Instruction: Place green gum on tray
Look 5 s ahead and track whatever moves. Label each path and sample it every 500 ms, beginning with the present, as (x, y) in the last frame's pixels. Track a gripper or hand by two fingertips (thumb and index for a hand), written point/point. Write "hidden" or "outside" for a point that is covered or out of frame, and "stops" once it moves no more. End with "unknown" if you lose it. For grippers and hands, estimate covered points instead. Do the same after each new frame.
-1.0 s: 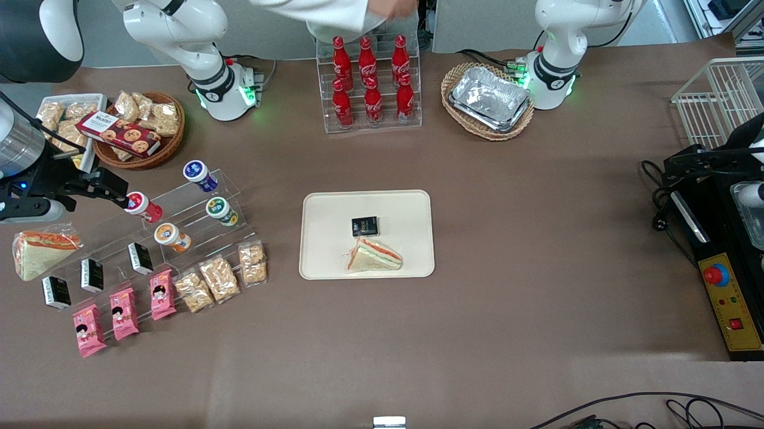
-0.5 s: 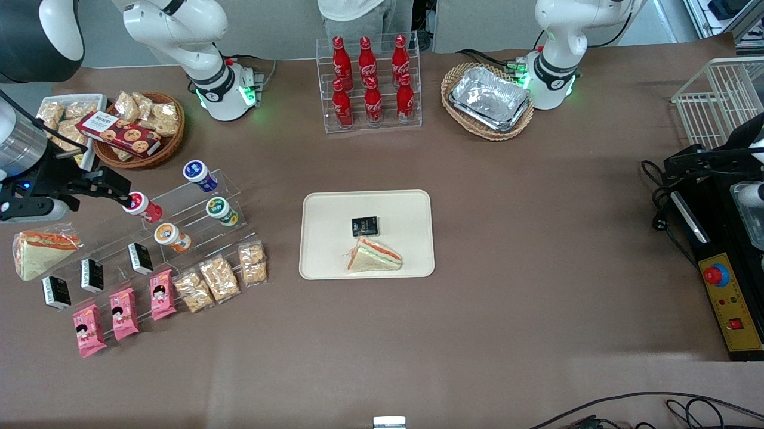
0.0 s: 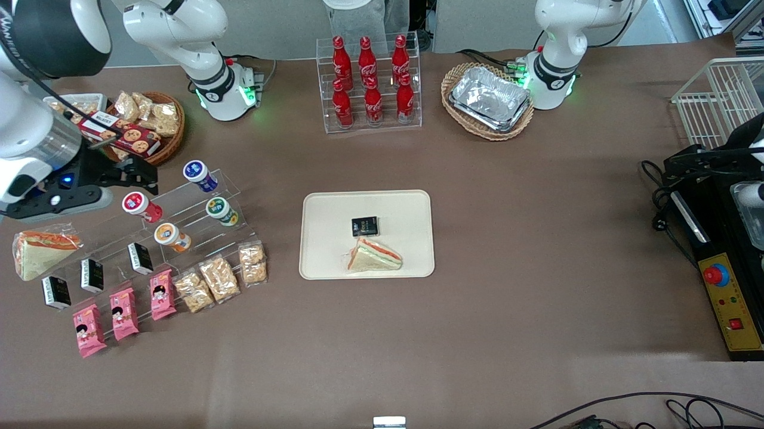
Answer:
green gum bottle: (222, 211) (222, 211) (222, 211) (222, 211) (222, 211) (222, 211) (225, 211) (218, 207) (187, 194) (196, 181) (264, 189)
person's hand: outside outside (352, 27)/(347, 37) (331, 35)/(325, 47) (320, 41)/(315, 52) stops
gripper: (108, 202)/(155, 192) (147, 193)/(189, 182) (178, 195)/(214, 184) (193, 206)/(227, 195) (203, 218)/(235, 207) (209, 218)/(240, 207) (216, 213)/(236, 207) (210, 211)/(230, 205) (169, 196)/(193, 189) (179, 179)/(204, 173) (253, 177)/(277, 176)

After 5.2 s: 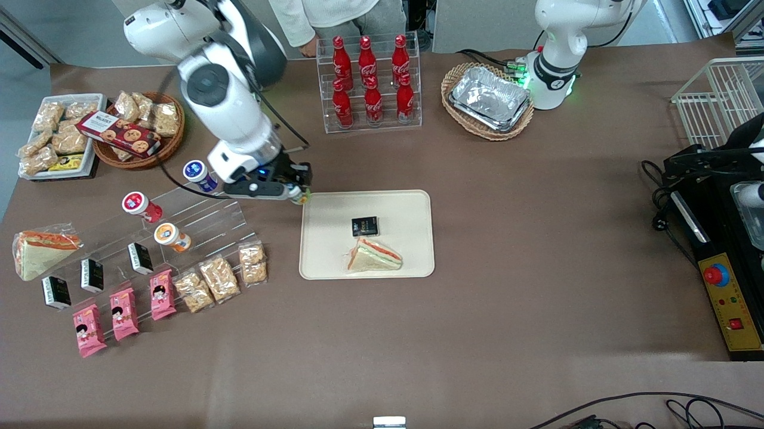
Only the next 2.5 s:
green gum bottle: (297, 193) (319, 206) stops
gripper: (285, 189)/(306, 190) (307, 204)/(326, 206) (311, 206)/(329, 208) (306, 204)/(334, 208) (299, 205)/(329, 209) (256, 178)/(295, 181)

